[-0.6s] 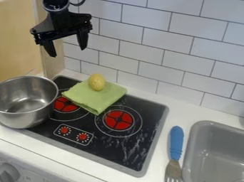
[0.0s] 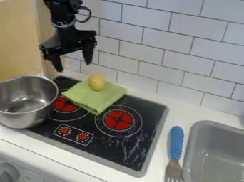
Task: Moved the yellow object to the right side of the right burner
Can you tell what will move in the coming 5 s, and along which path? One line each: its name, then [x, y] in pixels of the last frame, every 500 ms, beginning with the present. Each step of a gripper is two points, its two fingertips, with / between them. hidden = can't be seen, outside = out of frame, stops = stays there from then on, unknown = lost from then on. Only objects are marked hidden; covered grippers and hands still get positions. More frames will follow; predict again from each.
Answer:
yellow potato: [97, 82] [97, 82] [97, 82] [98, 82] [97, 82] [97, 75] [109, 74] [120, 89] [129, 111] [135, 131] [133, 140]
black robot gripper: [61, 71]/[88, 64] [70, 78]/[97, 71] [80, 85]/[106, 79] [88, 89]/[109, 84] [89, 90]/[108, 85] [89, 83]/[108, 78] [100, 83]/[121, 79] [110, 97]/[133, 94] [118, 120]/[142, 118] [124, 141]/[149, 139] [122, 150]/[147, 149]

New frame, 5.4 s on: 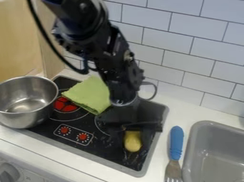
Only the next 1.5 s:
yellow potato: [133, 140] [136, 139] [138, 138] [141, 137]
black robot gripper: [119, 149]/[147, 148] [120, 142]/[150, 143] [121, 135]/[154, 137] [122, 129]/[157, 132]

